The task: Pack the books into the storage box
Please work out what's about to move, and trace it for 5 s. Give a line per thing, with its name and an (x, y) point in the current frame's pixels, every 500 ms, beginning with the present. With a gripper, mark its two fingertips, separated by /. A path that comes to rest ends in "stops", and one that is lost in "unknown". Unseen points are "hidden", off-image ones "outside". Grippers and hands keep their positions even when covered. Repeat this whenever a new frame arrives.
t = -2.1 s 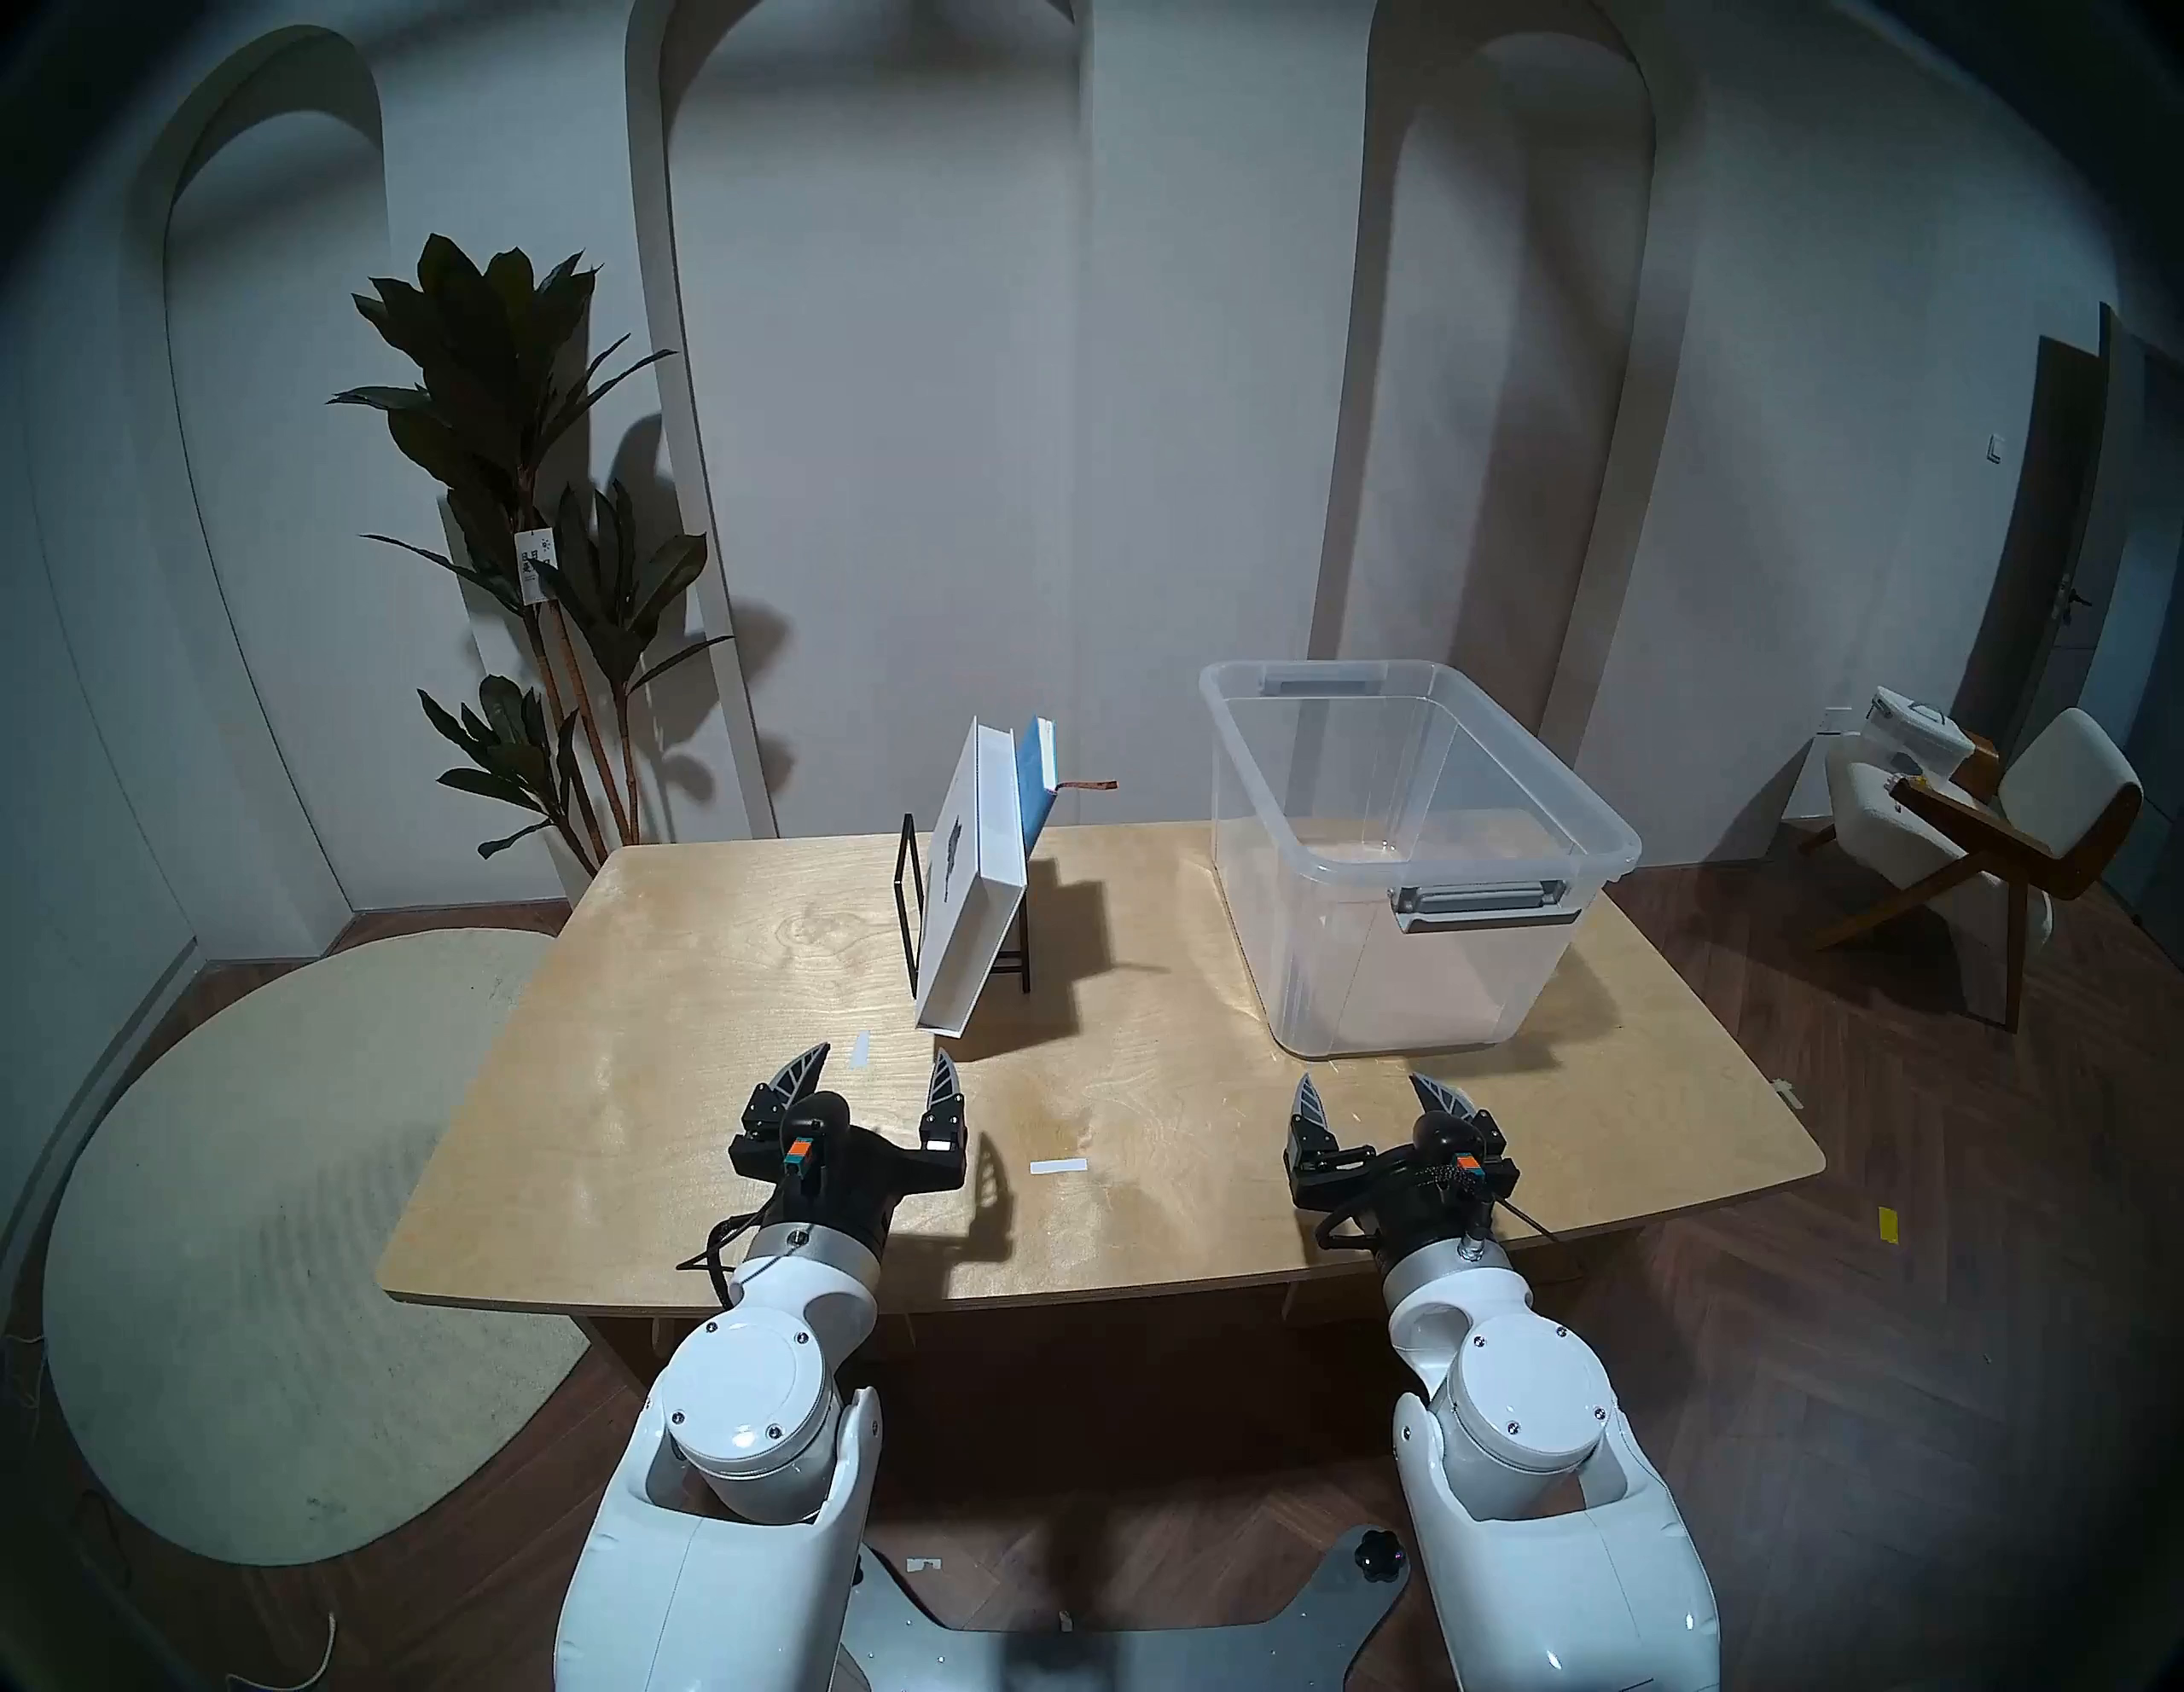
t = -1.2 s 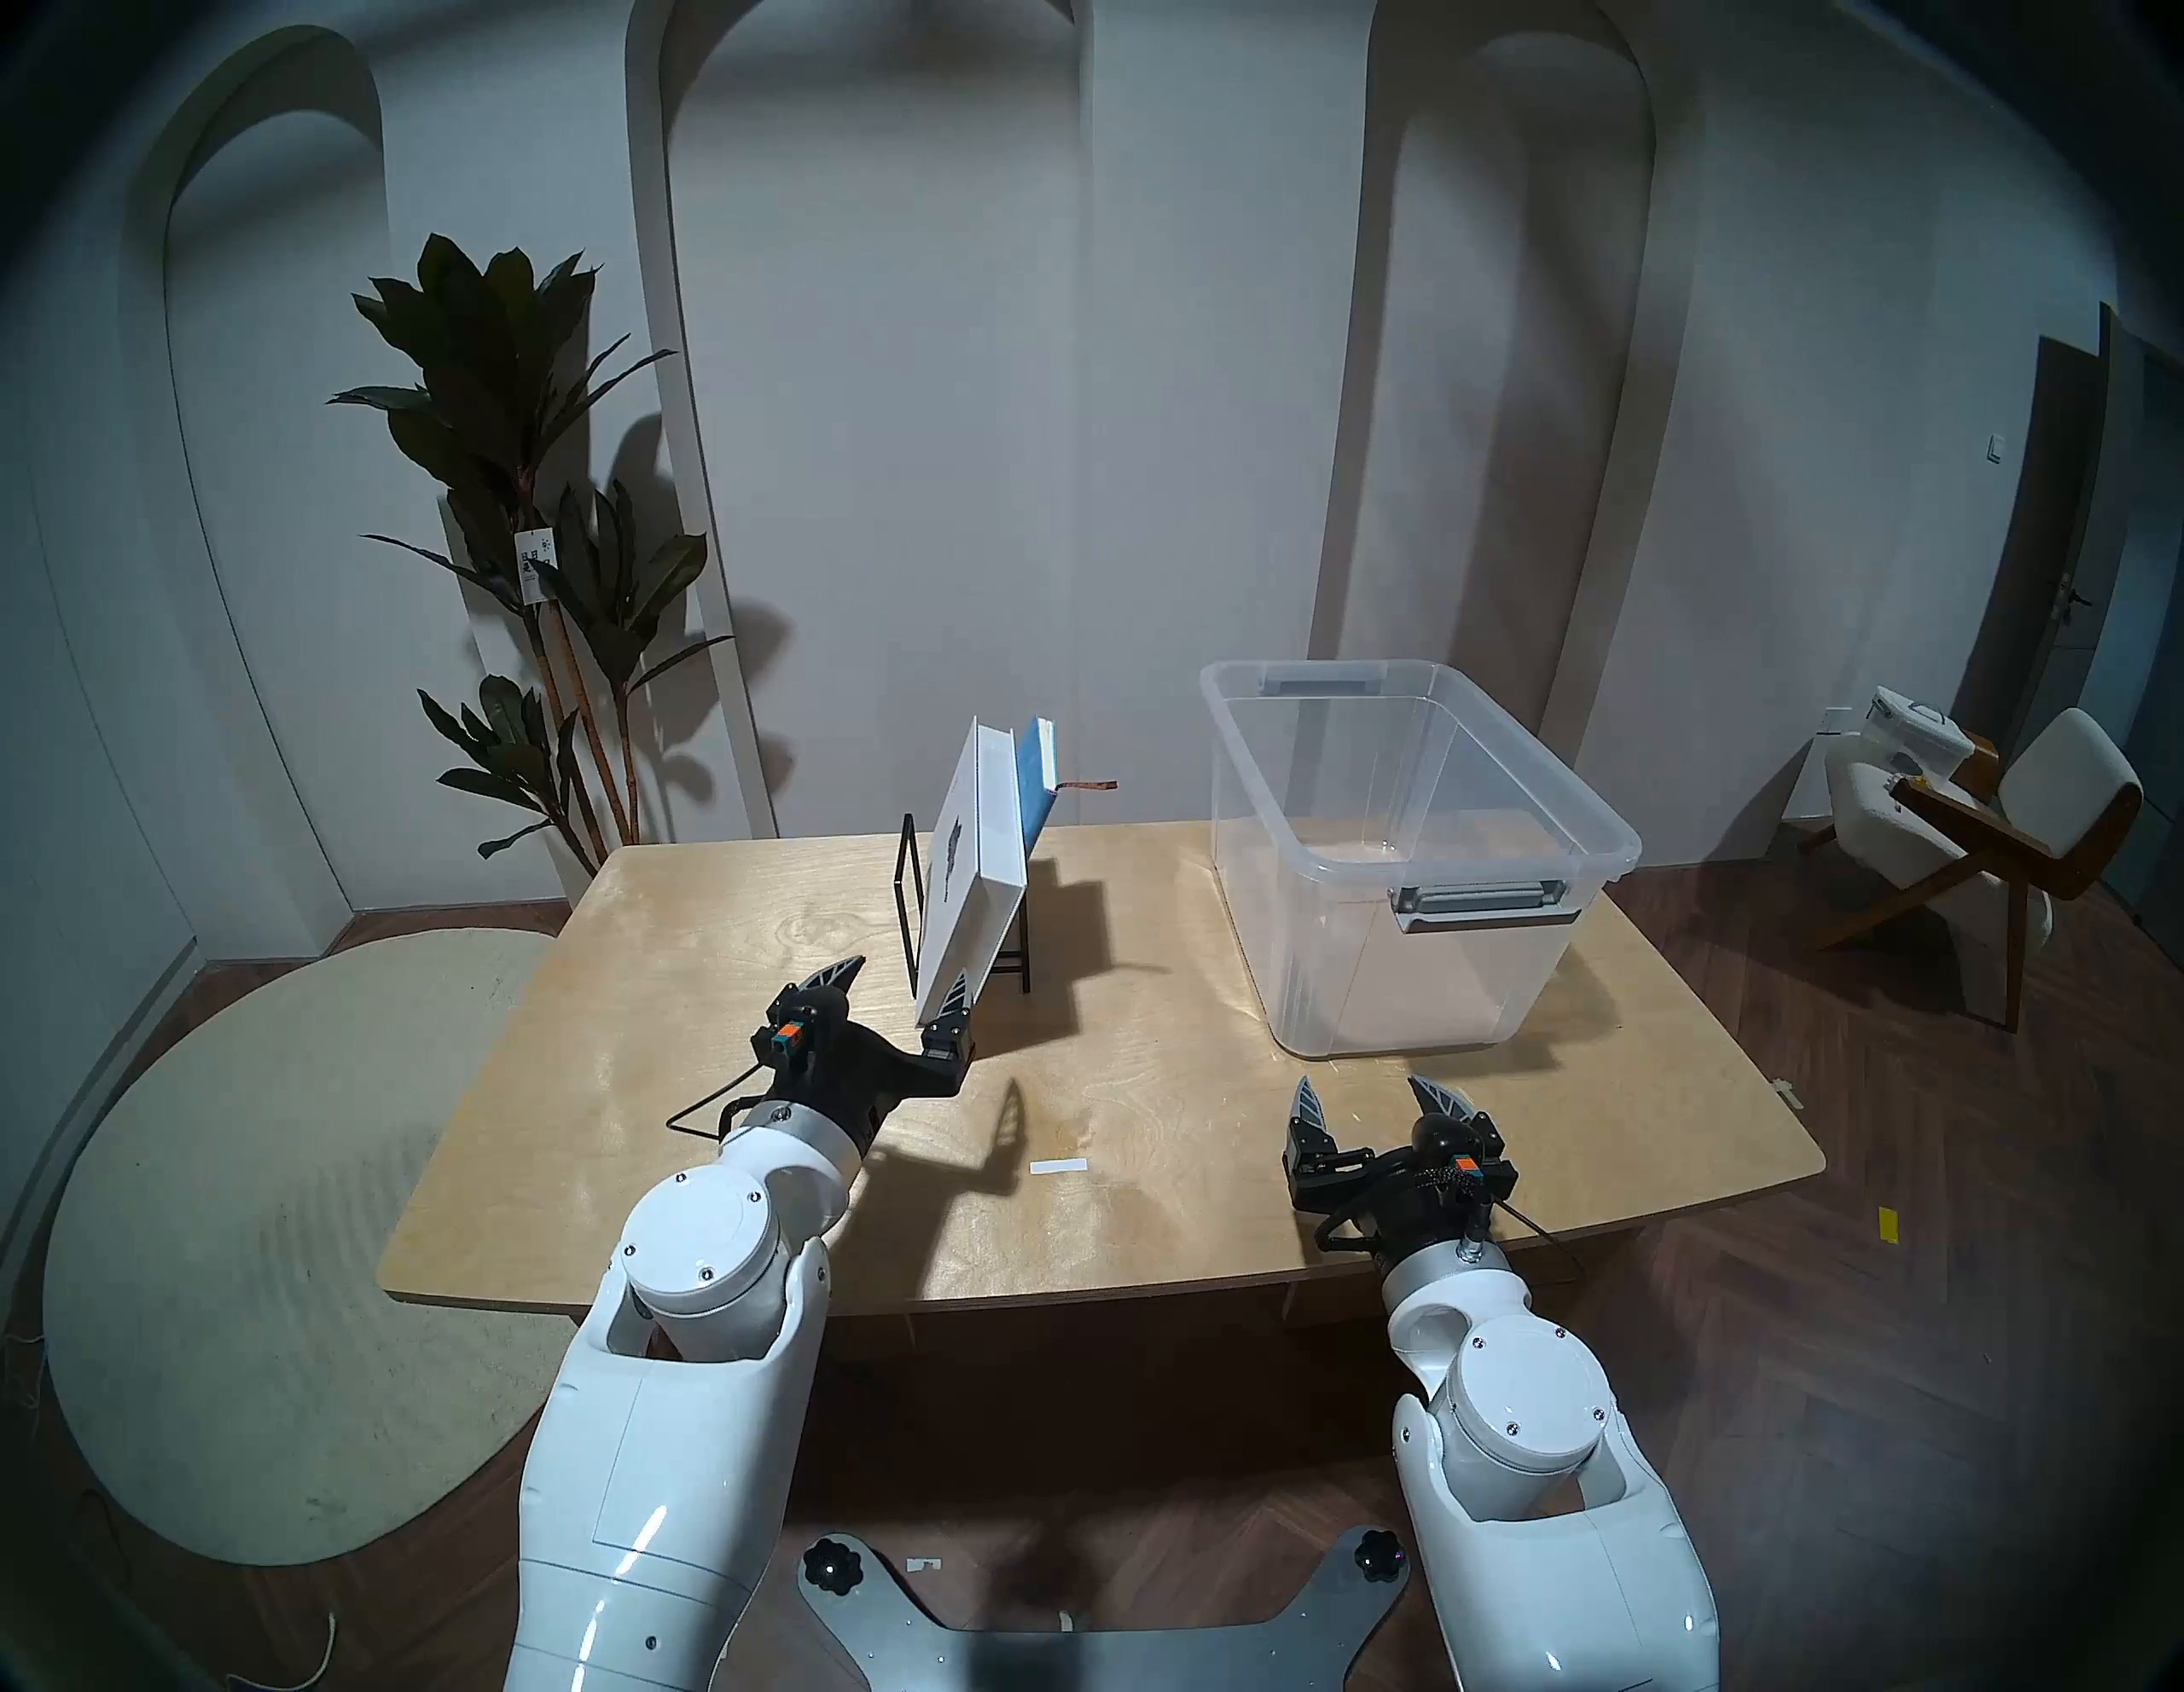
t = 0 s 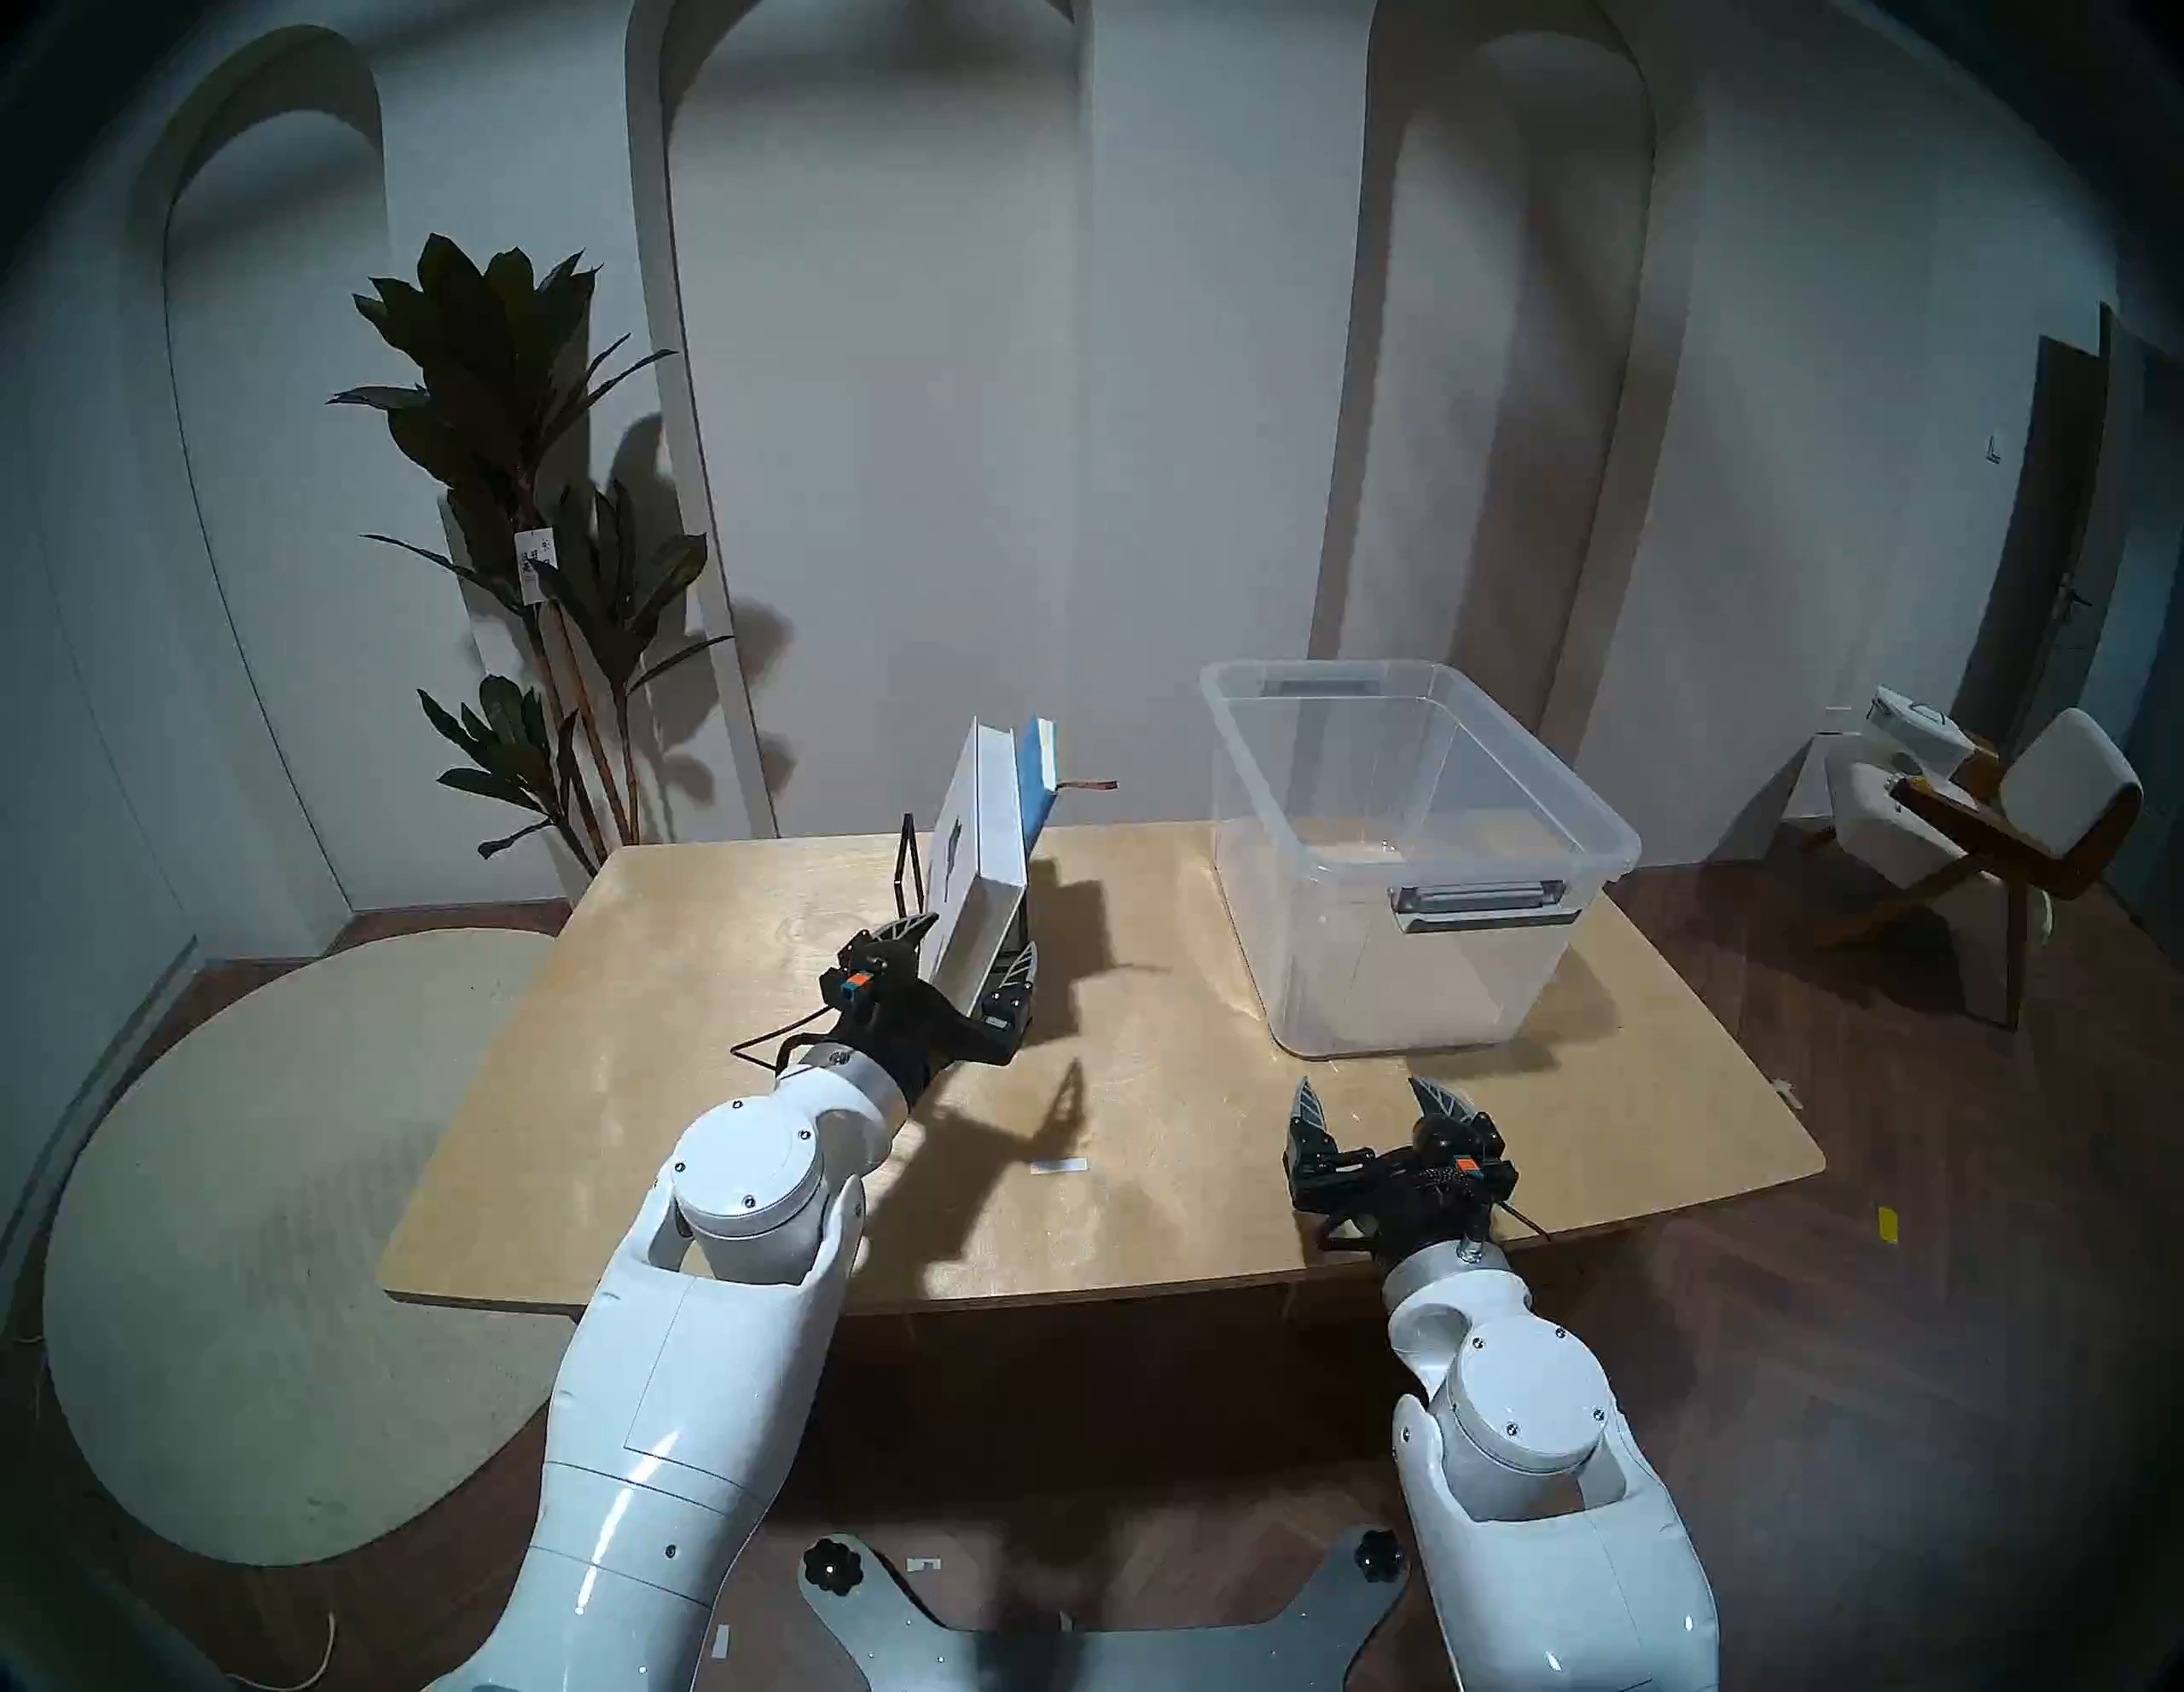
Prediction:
white book: (973, 877) (965, 863) (951, 838) (909, 762) (934, 654) (1100, 552) (1290, 546) (1390, 607) (1403, 643) (1389, 686) (1363, 778)
blue book: (1014, 846) (1014, 846) (1005, 846) (964, 843) (953, 845) hidden (952, 846) stops
black wire book rack: (962, 907) (962, 907) (954, 907) (915, 907) stops
robot's left gripper: (926, 921)/(1018, 948) (923, 913)/(1011, 936) (918, 899)/(949, 907) (871, 822)/(903, 836) (887, 728)/(919, 749) (1055, 622)/(1085, 651) (1273, 600)/(1293, 636) (1377, 644)/(1384, 683) (1411, 670)/(1414, 707) (1377, 688)/(1382, 723) (1399, 702)/(1400, 737)

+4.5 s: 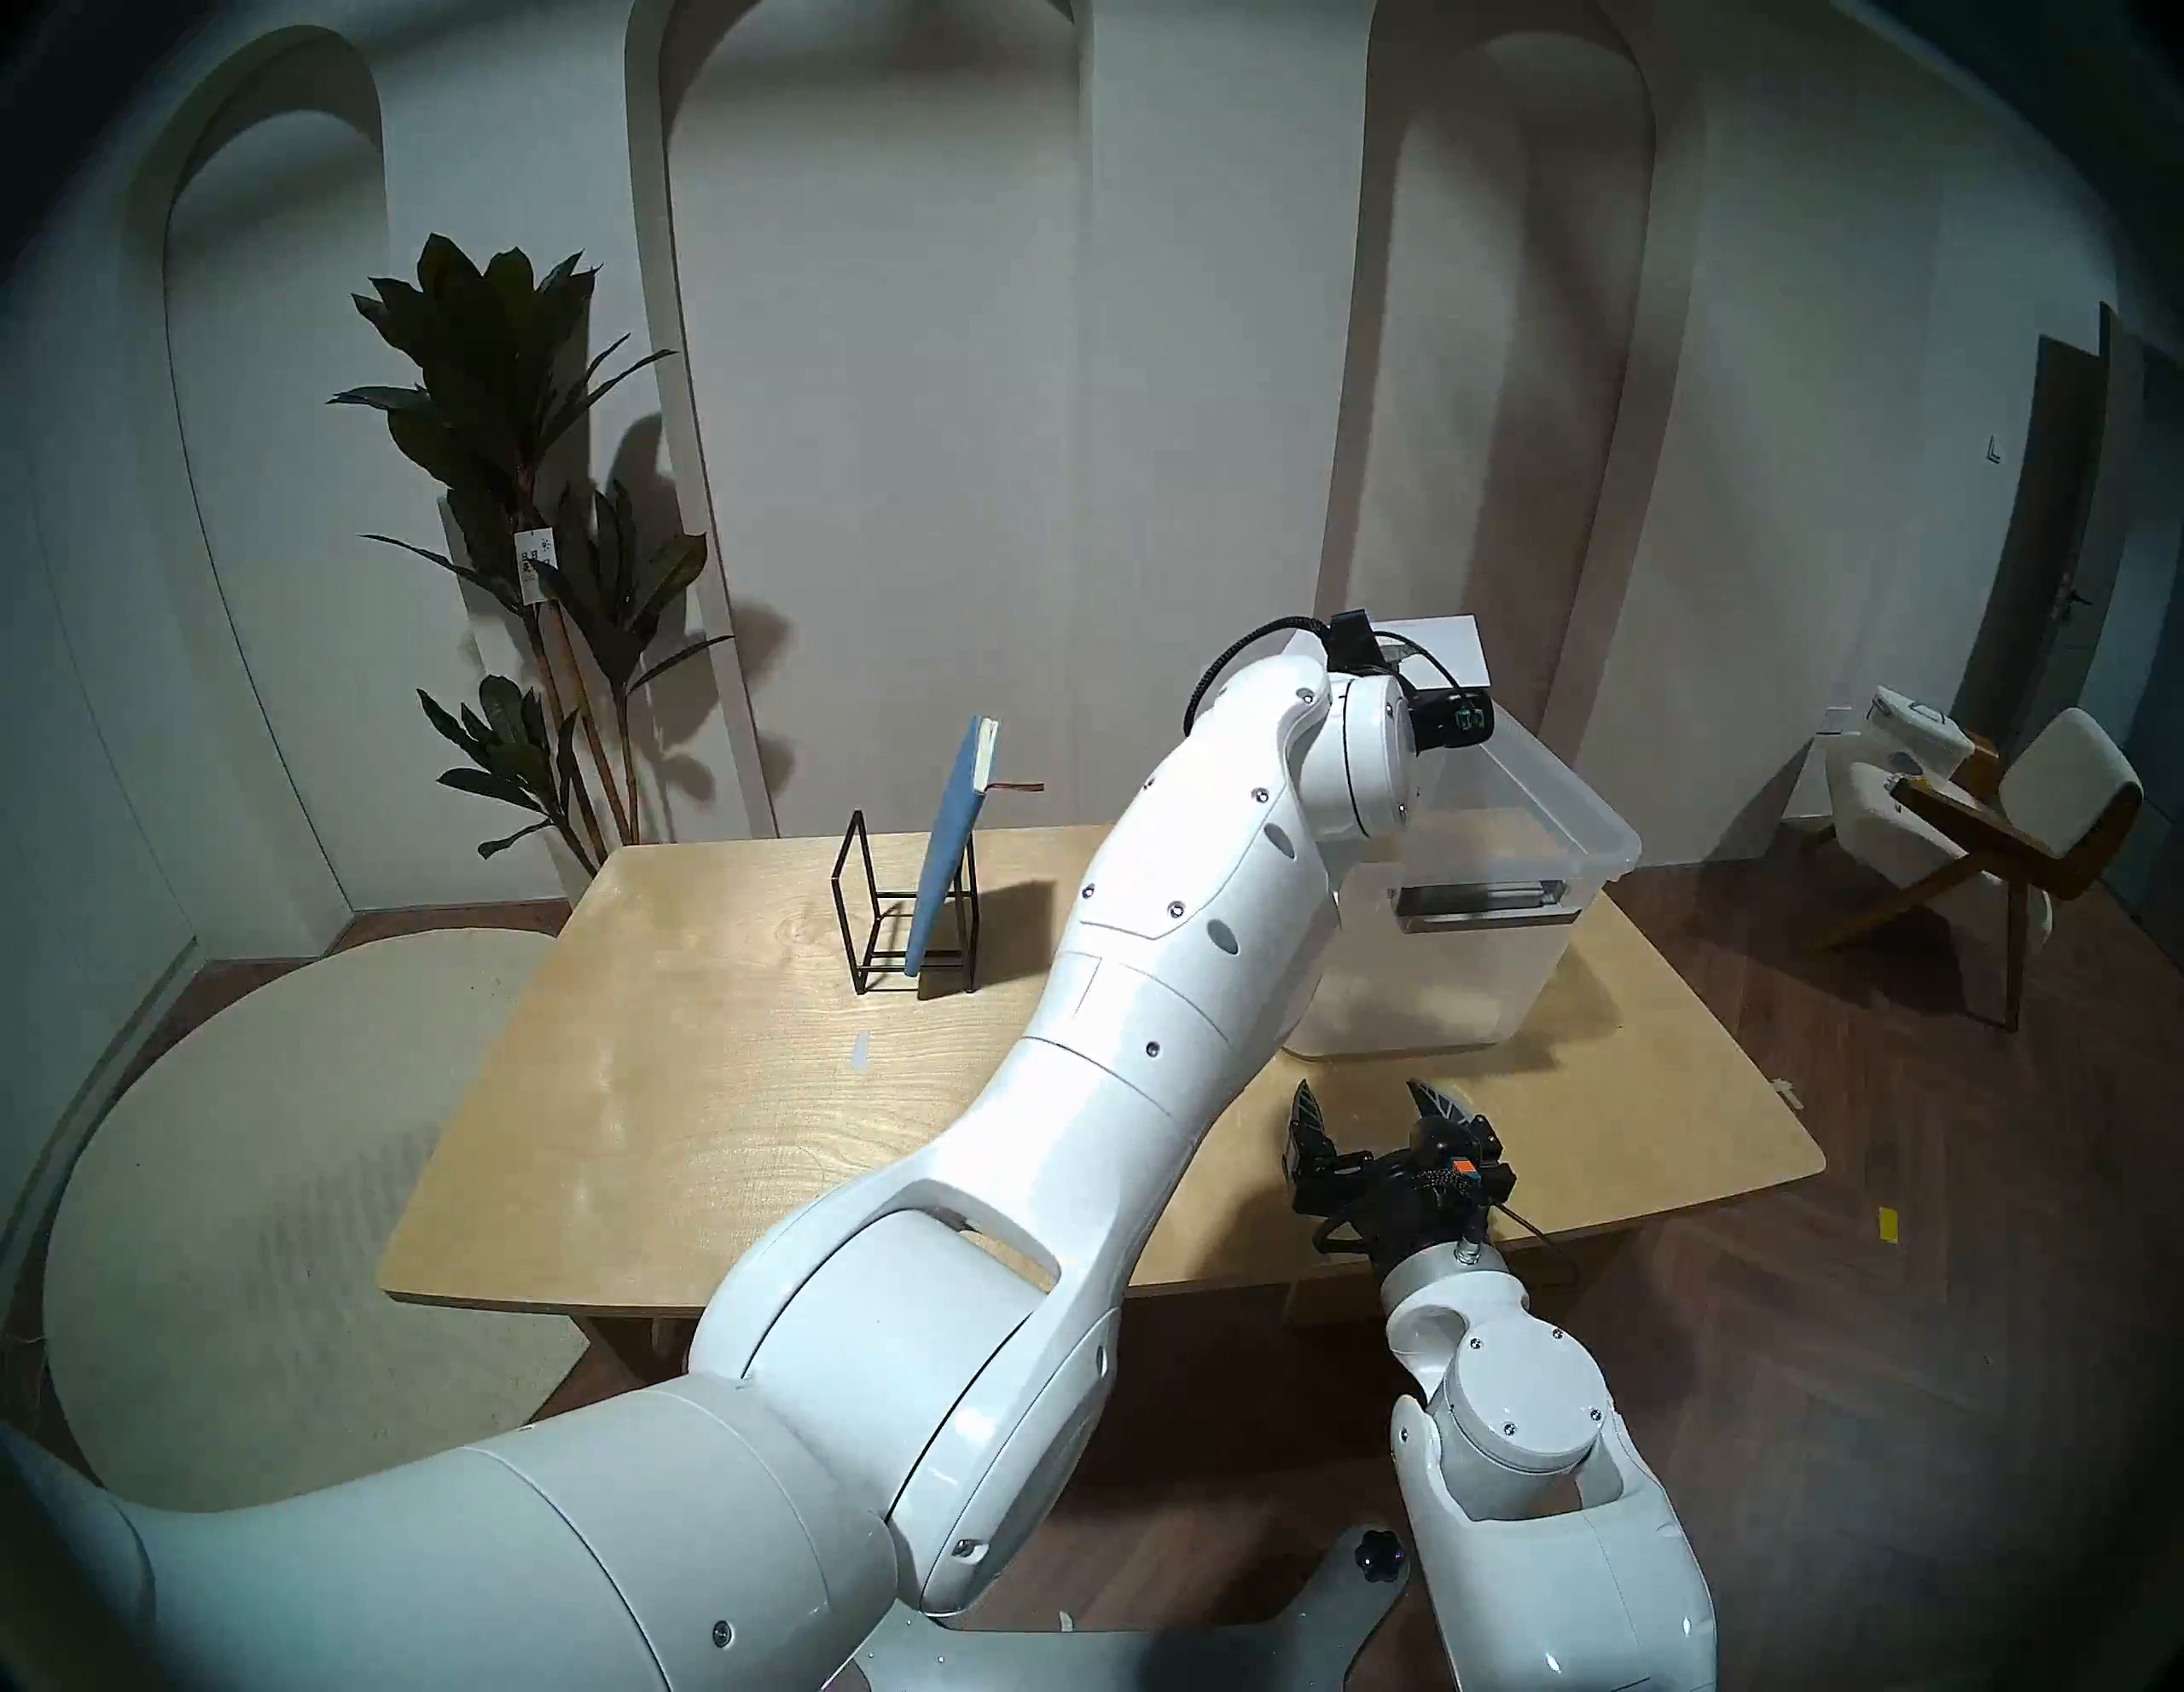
white book: (1389, 686) (1363, 778) (1338, 870) stops
robot's left gripper: (1377, 688)/(1382, 723) (1399, 702)/(1400, 737) (1377, 625)/(1369, 730) (1260, 474)/(1260, 587) (1068, 457)/(1088, 568) (860, 467)/(899, 575) (816, 504)/(864, 612) (812, 527)/(862, 635) stops
robot's right gripper: (1395, 1078)/(1296, 1081) (1396, 1077)/(1296, 1080) (1396, 1077)/(1296, 1080) (1395, 1078)/(1296, 1081) (1382, 1078)/(1282, 1081) (1243, 1055)/(1142, 1070) (1152, 967)/(1046, 989) (1093, 920)/(987, 945) (1062, 908)/(961, 930) (1039, 883)/(941, 898) (1007, 858)/(910, 867)

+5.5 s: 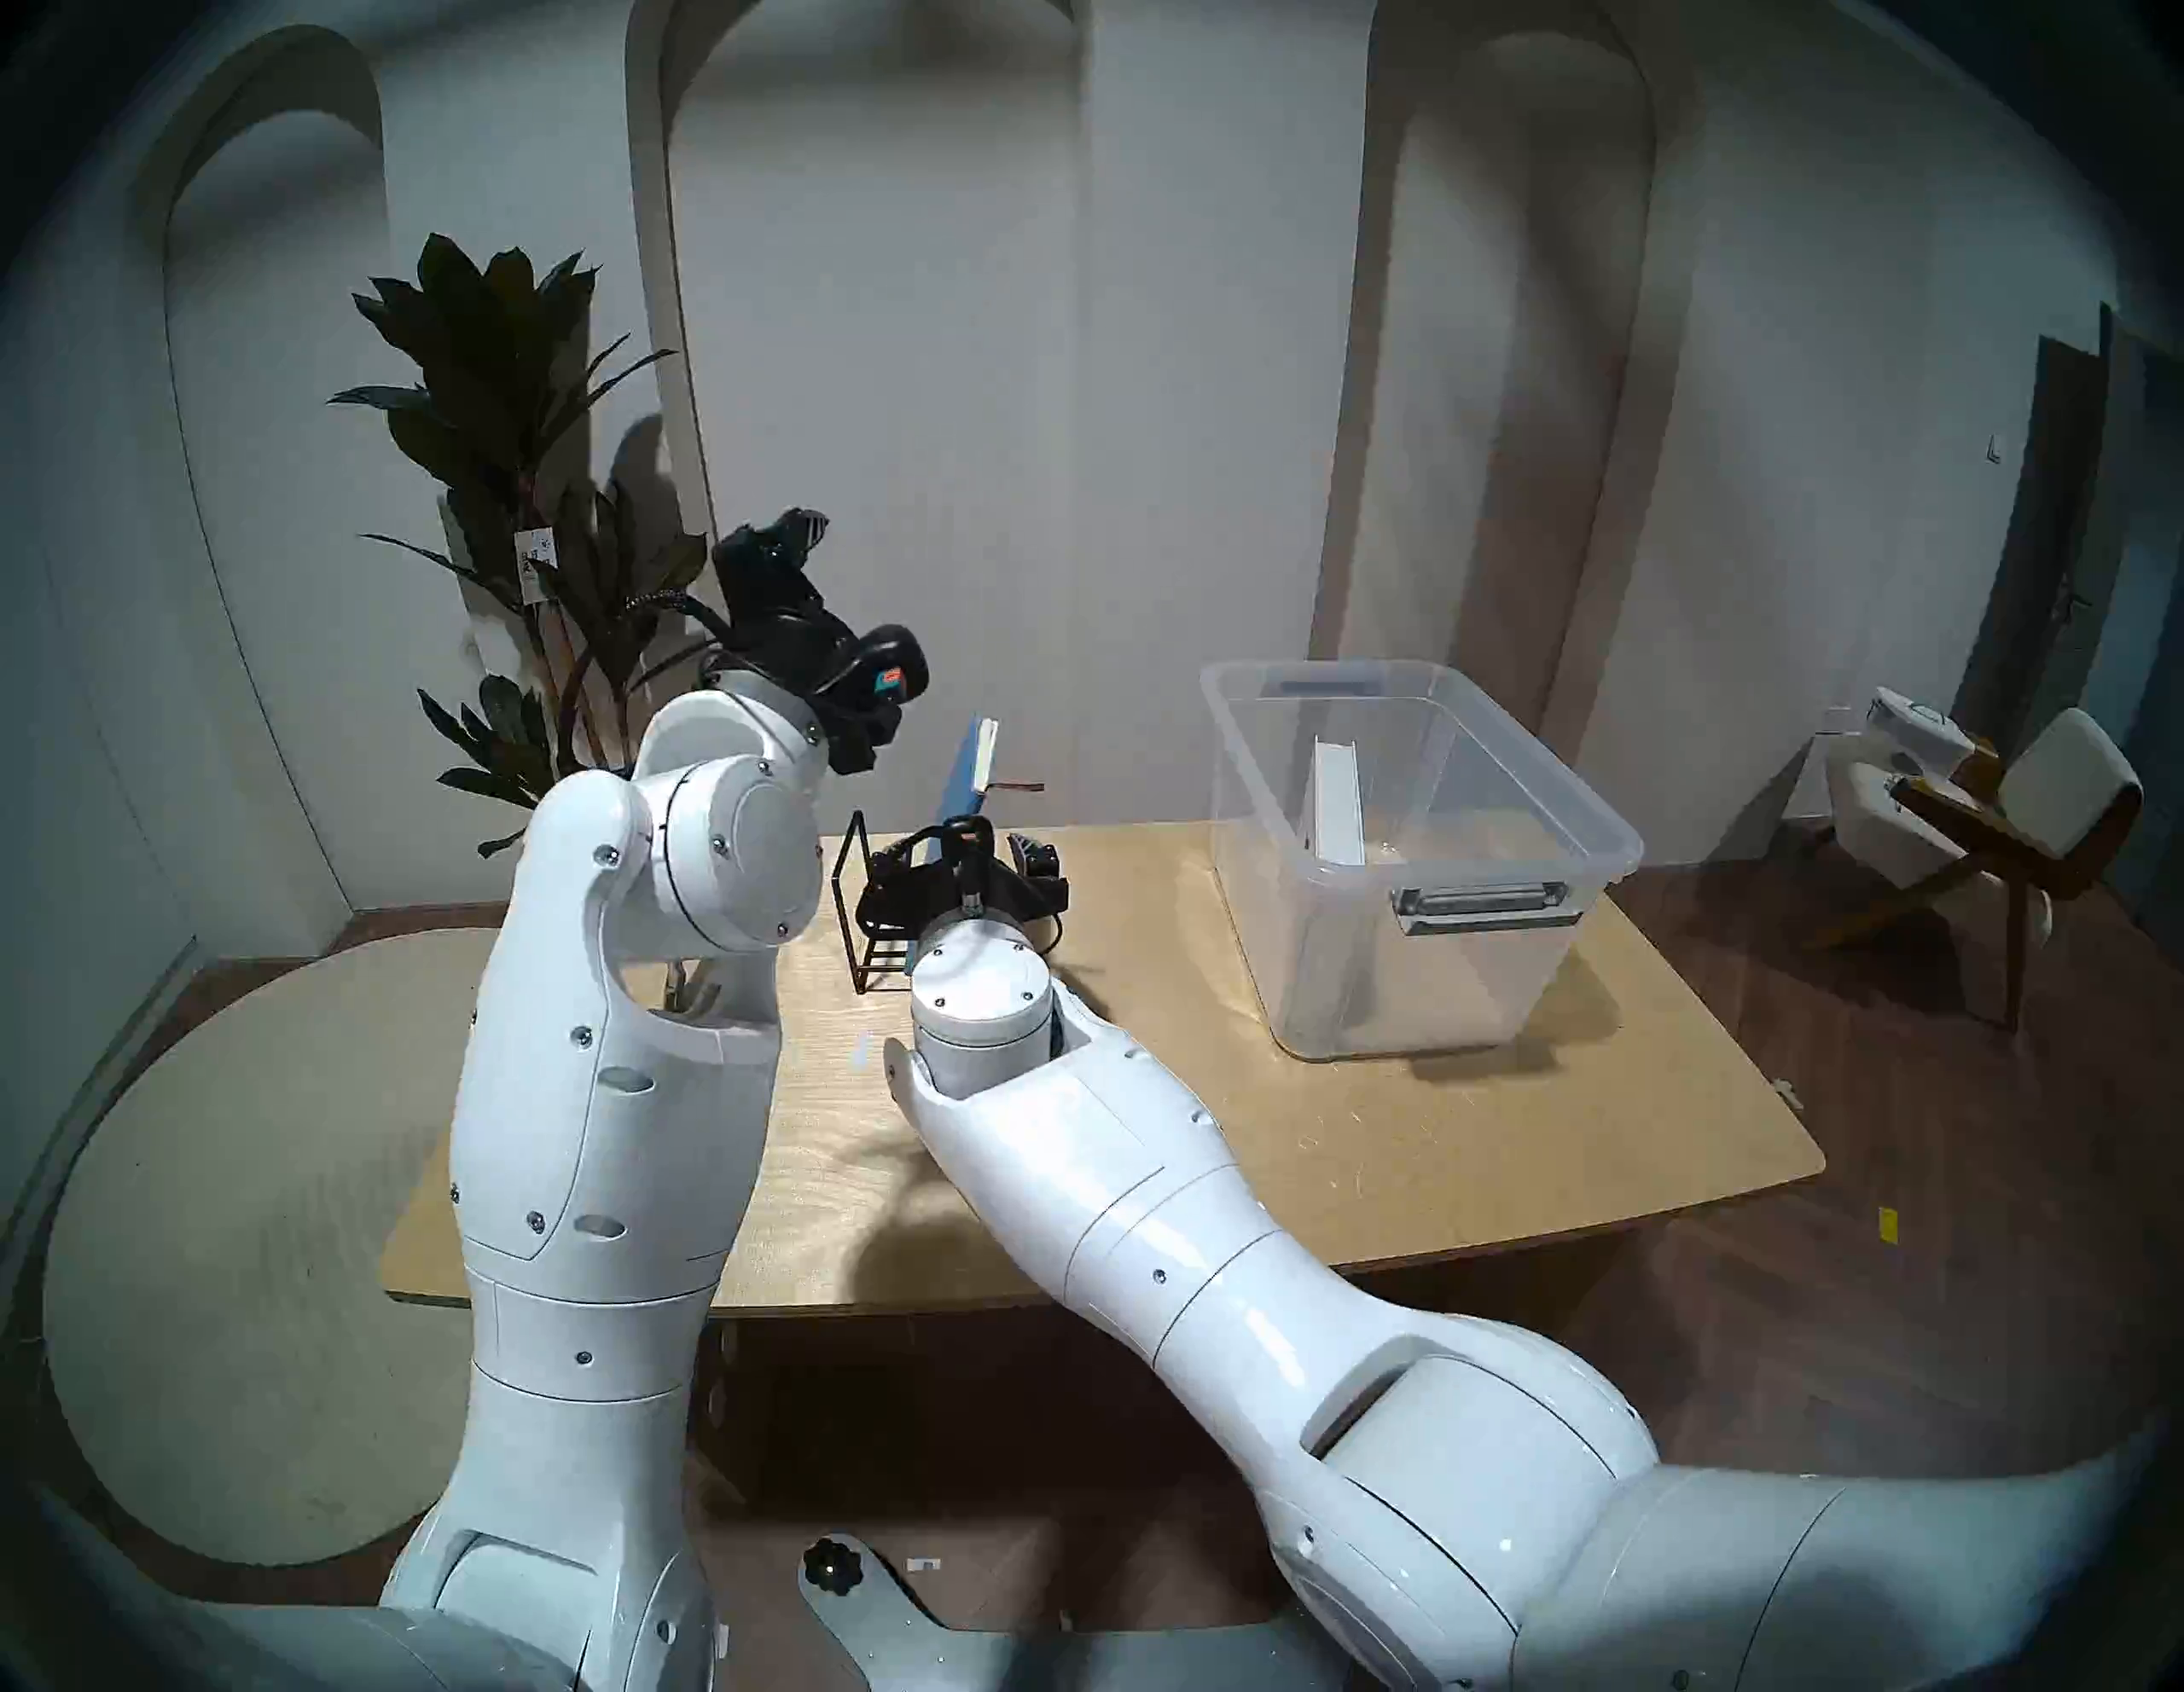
blue book: (955, 843) (959, 843) (967, 836) (973, 774) (1000, 627) (1051, 454) (1278, 377) (1443, 378) (1509, 418) (1508, 458) (1491, 497)
robot's left gripper: (812, 529)/(865, 639) (811, 522)/(865, 633) (816, 522)/(871, 633) (793, 495)/(852, 609) (744, 449)/(810, 567) (717, 435)/(786, 554) (780, 488)/(844, 604) (818, 510)/(876, 624) stops
robot's right gripper: (990, 840)/(895, 844) (999, 822)/(906, 823) (965, 816)/(947, 816) (968, 766)/(960, 766) (962, 628)/(953, 628) (1022, 475)/(1013, 473) (1224, 371)/(1216, 366) (1436, 386)/(1429, 380) (1481, 426)/(1473, 422) (1500, 421)/(1491, 420) (1469, 489)/(1461, 489)

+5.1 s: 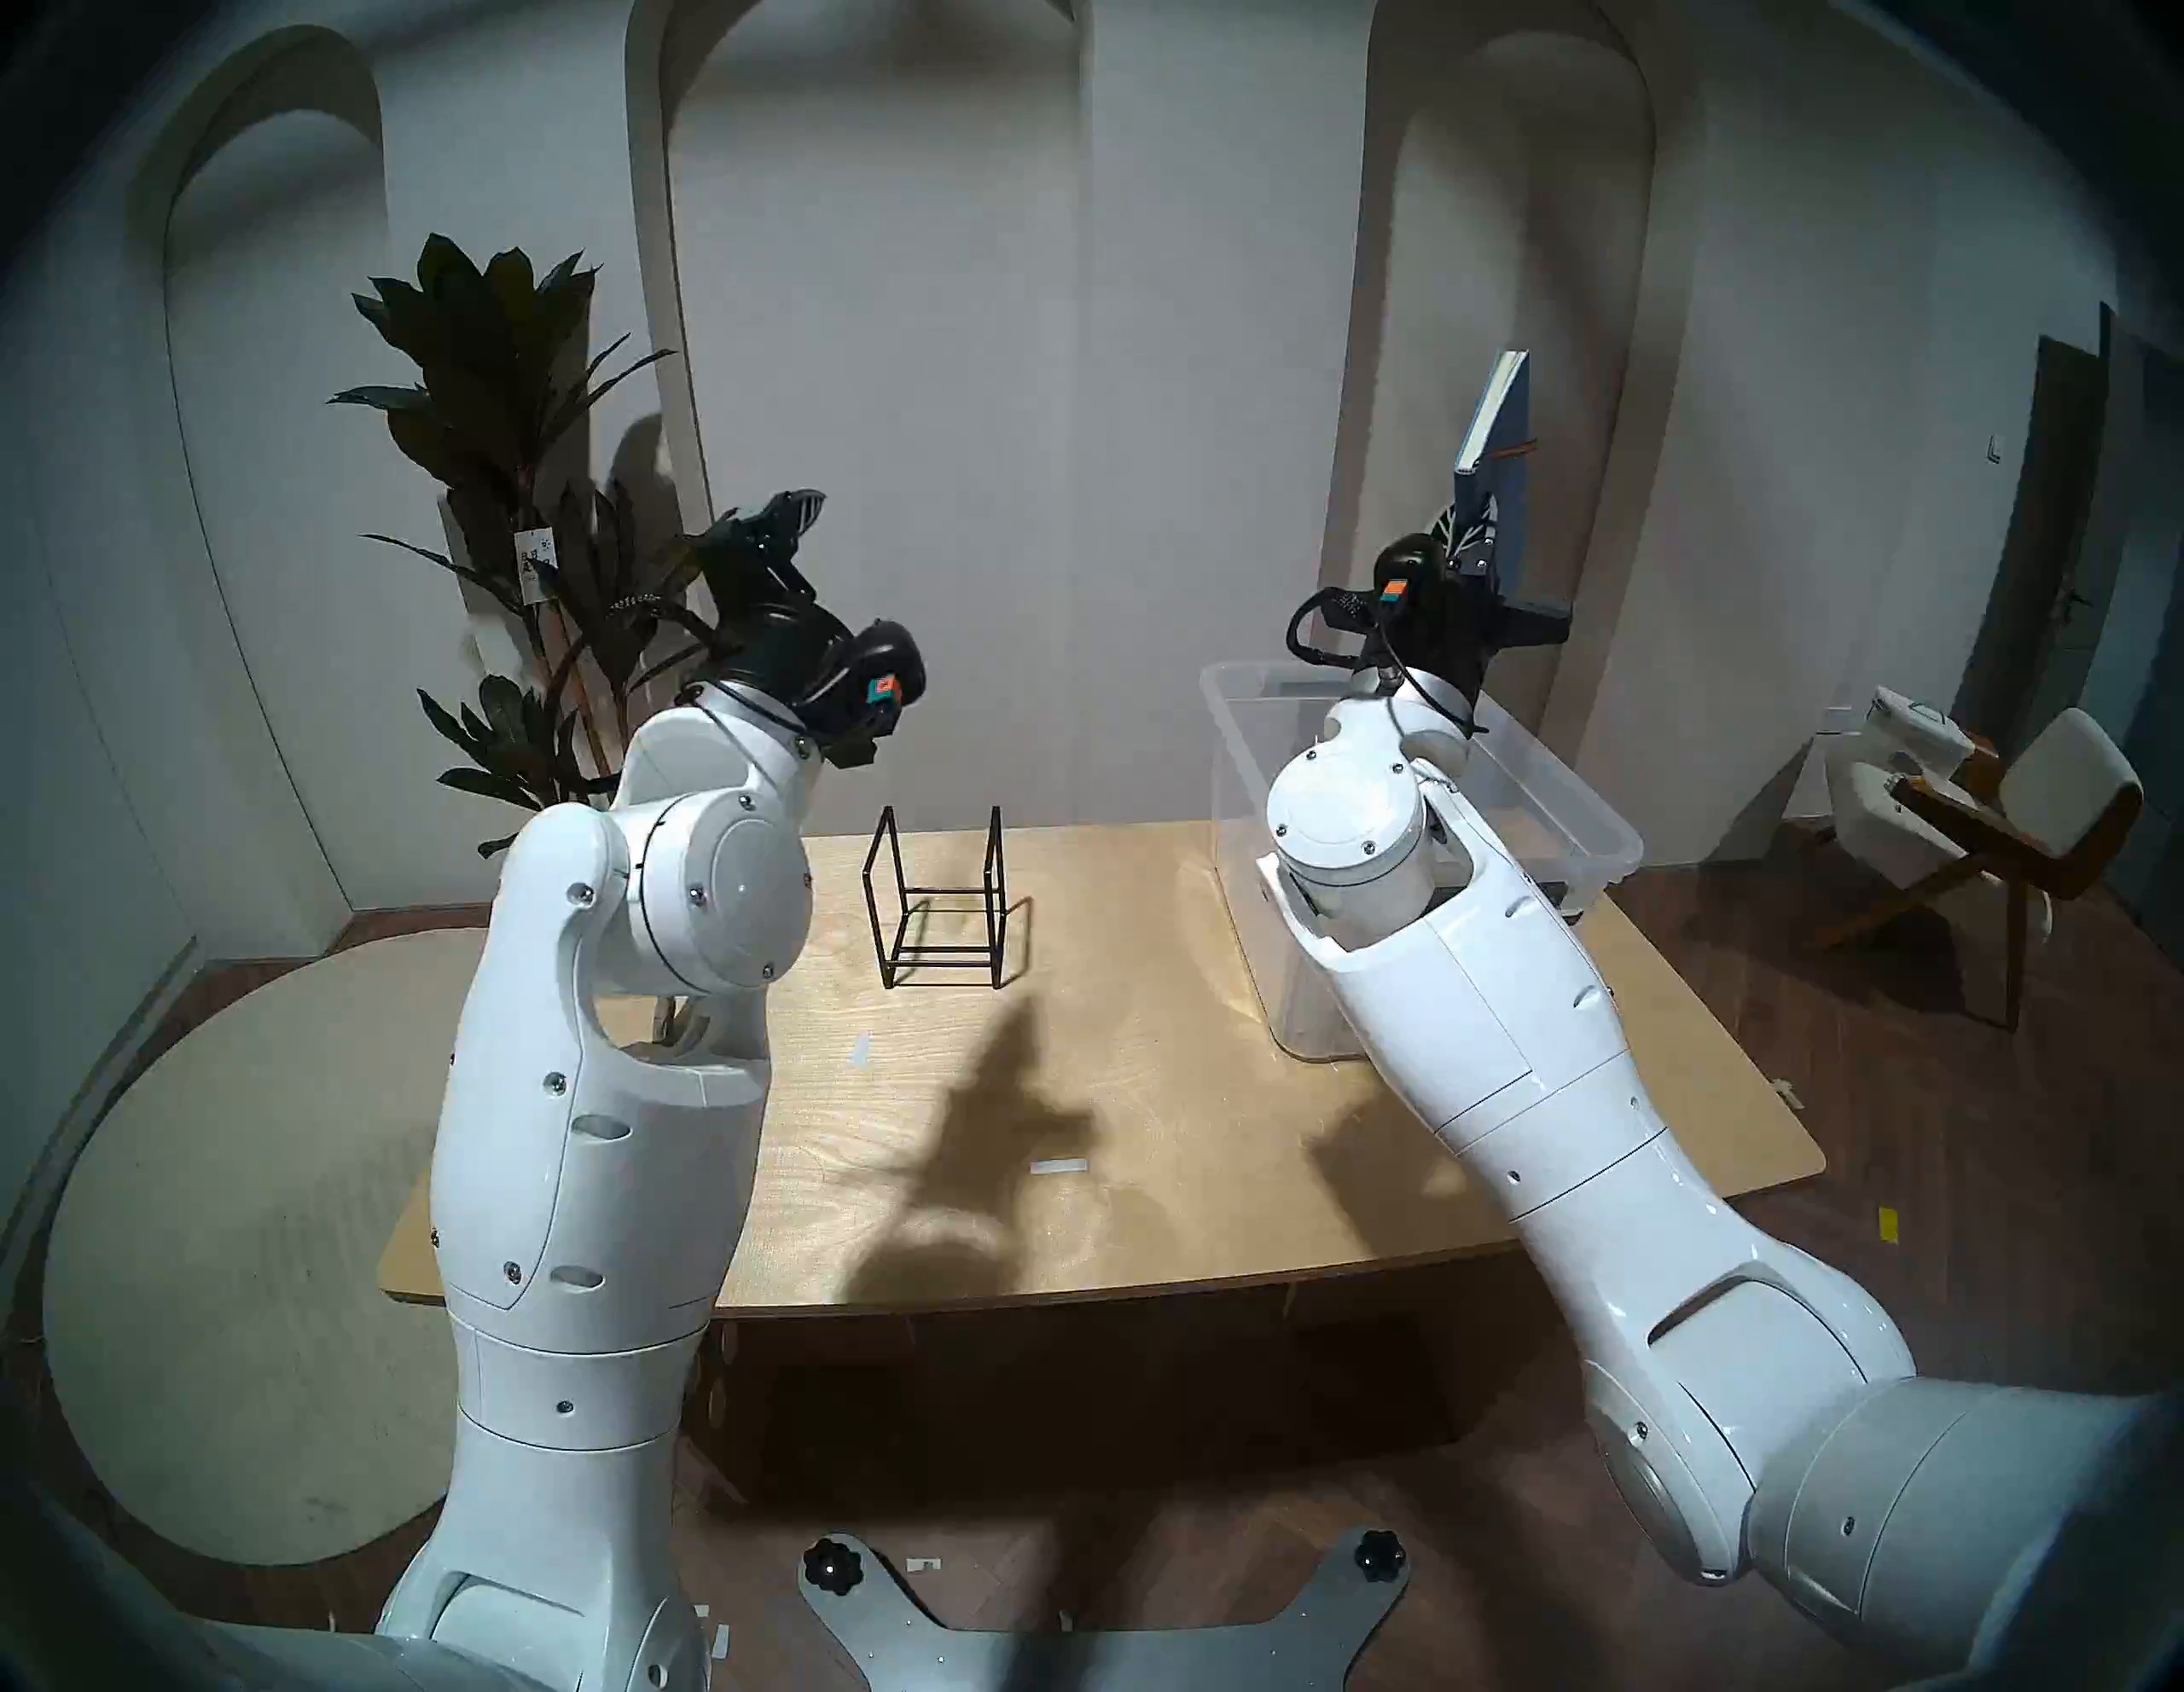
blue book: (1488, 505) (1488, 559) (1488, 613) (1485, 659) (1481, 699) (1447, 887) (1433, 942) (1426, 952) hidden (1426, 952) (1426, 952)
robot's right gripper: (1465, 493)/(1456, 493) (1499, 536)/(1491, 536) (1494, 575)/(1486, 573) (1473, 611)/(1465, 610) (1460, 650)/(1454, 648) (1496, 641)/(1395, 617) (1494, 595)/(1389, 567) (1588, 547)/(1476, 512) (1633, 537)/(1515, 502) (1740, 569)/(1617, 538) (1878, 588)/(1760, 554)

